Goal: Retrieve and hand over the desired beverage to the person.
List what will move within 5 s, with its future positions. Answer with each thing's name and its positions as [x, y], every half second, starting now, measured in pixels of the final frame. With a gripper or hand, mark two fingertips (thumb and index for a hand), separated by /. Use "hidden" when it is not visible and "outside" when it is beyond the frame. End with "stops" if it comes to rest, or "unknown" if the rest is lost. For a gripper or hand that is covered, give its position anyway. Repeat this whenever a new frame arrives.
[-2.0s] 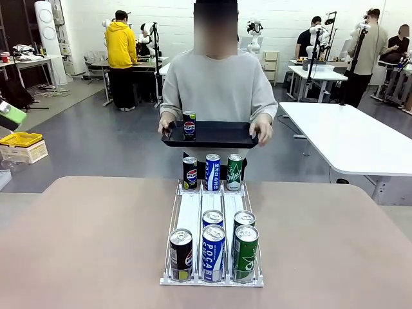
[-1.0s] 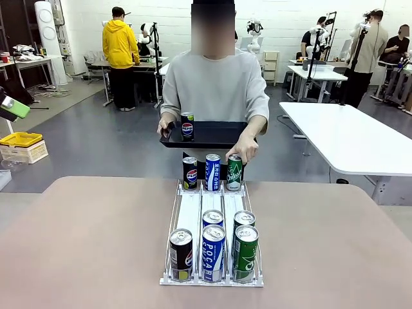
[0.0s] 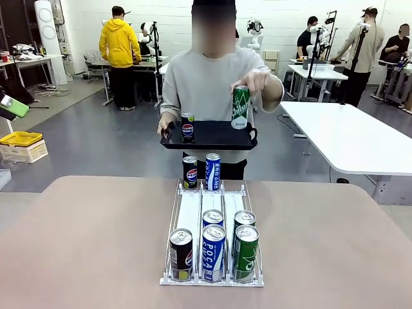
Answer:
green Chilsung cider can: [240, 108] [239, 104] [238, 115] [237, 136] [235, 156] [234, 173] stops
hand on the right: [232, 90]/[251, 93] [230, 87]/[250, 88] [230, 98]/[250, 101] [233, 113]/[251, 119] [236, 128]/[253, 138] [239, 139]/[254, 152] [243, 135]/[254, 147] [247, 130]/[254, 142] [249, 127]/[255, 139] [250, 125]/[256, 136] [251, 123]/[257, 133]
robot's right gripper: outside outside outside outside outside outside [387, 163]/[352, 157] [316, 192]/[279, 186] [310, 194]/[274, 188] [309, 194]/[273, 188] [285, 217]/[247, 219]

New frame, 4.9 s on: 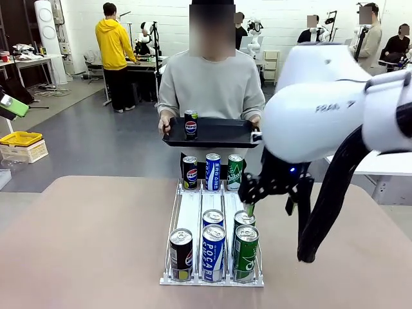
black Pepsi can: [191, 125] [192, 124] [192, 125] [192, 125] [192, 125] [192, 124] [192, 124] [191, 122] [192, 120] [190, 116] [188, 116]
green Chilsung cider can: [245, 254] [245, 254] [245, 254] [246, 254] [247, 253] [248, 253] [248, 253] [247, 238] [234, 156] [237, 118] [238, 103]
green Chilsung cider can: [243, 238] [243, 238] [243, 238] [243, 238] [243, 238] [243, 238] [243, 238] [244, 242] [245, 254] stops
hand on the left: [168, 126]/[164, 133] [169, 127]/[165, 133] [169, 127]/[165, 133] [169, 127]/[165, 133] [170, 126]/[165, 133] [170, 126]/[165, 133] [169, 126]/[165, 132] [169, 124]/[164, 130] [168, 122]/[163, 128] [166, 118]/[161, 124] [163, 119]/[157, 125]
hand on the right: [251, 123]/[257, 133] outside outside outside outside outside outside outside [259, 122]/[263, 133] [257, 116]/[263, 127] [260, 118]/[268, 128]
robot's right gripper: [289, 211]/[252, 212] [273, 229]/[235, 234] [272, 233]/[236, 240] [270, 235]/[234, 241] [263, 238]/[240, 243] [257, 239]/[244, 242] [260, 238]/[241, 242] [261, 219]/[238, 223] [250, 139]/[222, 142] [245, 92]/[220, 90] [256, 87]/[233, 85]

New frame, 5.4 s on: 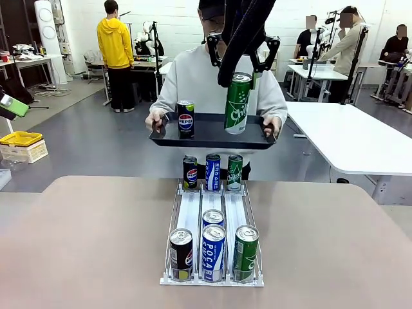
black serving tray: [213, 131] [211, 152] [210, 158] [208, 160] [208, 161] [210, 159] [210, 161] [211, 164] [214, 158] [217, 151] [235, 137]
black Pepsi can: [186, 119] [181, 142] [178, 148] [175, 151] [176, 152] [178, 150] [179, 152] [180, 156] [183, 150] [186, 143] [211, 129]
green Chilsung cider can: [238, 104] [238, 104] [239, 104] [239, 105] [243, 114] [243, 129] [239, 147] [241, 151] [242, 144] [244, 138] [261, 122]
hand on the left: [159, 122]/[153, 129] [150, 138]/[146, 145] [146, 144]/[142, 152] [142, 148]/[138, 156] [142, 149]/[139, 156] [145, 147]/[141, 154] [145, 147]/[142, 154] [145, 151]/[142, 158] [148, 146]/[145, 153] [151, 140]/[148, 148] [173, 129]/[175, 141]
hand on the right: [265, 123]/[274, 134] [274, 143]/[281, 153] [274, 147]/[280, 157] [272, 148]/[278, 158] [272, 147]/[279, 158] [274, 144]/[282, 156] [276, 147]/[283, 158] [276, 149]/[283, 161] [276, 142]/[283, 154] [275, 135]/[283, 146] [282, 120]/[292, 129]
robot's right gripper: [252, 88]/[228, 86] [252, 88]/[229, 86] [252, 88]/[229, 86] [252, 88]/[229, 86] [258, 98]/[236, 96] [256, 115]/[235, 112] [252, 133]/[233, 130] [256, 132]/[231, 129] [261, 129]/[229, 126] [278, 98]/[242, 92] [368, 93]/[321, 83]

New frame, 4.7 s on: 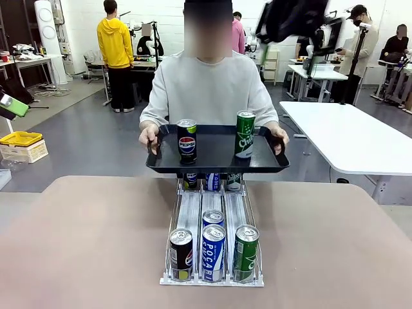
black serving tray: [218, 149] [247, 129] [274, 120] [300, 112] [313, 117] [331, 123] [344, 130] [352, 136] [357, 140] stops
black Pepsi can: [187, 141] [227, 121] [269, 113] [312, 108] [328, 113] [348, 119] [362, 127] [371, 134] [376, 138] stops
green Chilsung cider can: [245, 135] [273, 113] [296, 103] [317, 96] [320, 101] [331, 108] [342, 115] [351, 122] [356, 126] stops
hand on the left: [153, 138]/[149, 146] [187, 123]/[192, 138] [235, 118]/[241, 131] [285, 117]/[292, 126] [314, 124]/[317, 131] [343, 132]/[345, 139] [362, 141]/[364, 147] [373, 149]/[376, 155] [379, 154]/[382, 160] stops
hand on the right: [275, 133]/[283, 144] [286, 112]/[297, 120] [292, 102]/[303, 107] [295, 95]/[307, 96] [297, 99]/[308, 100] [306, 107]/[316, 108] [316, 114]/[326, 115] [325, 120]/[335, 121] [330, 123]/[340, 125] stops
robot's right gripper: [304, 77]/[262, 68] [404, 114]/[357, 110] [408, 118]/[370, 121] [407, 118]/[369, 121] [407, 118]/[369, 121] [407, 118]/[369, 121] outside/[394, 123] outside/[411, 128] outside/[408, 141] outside/[407, 144] outside/[407, 144]

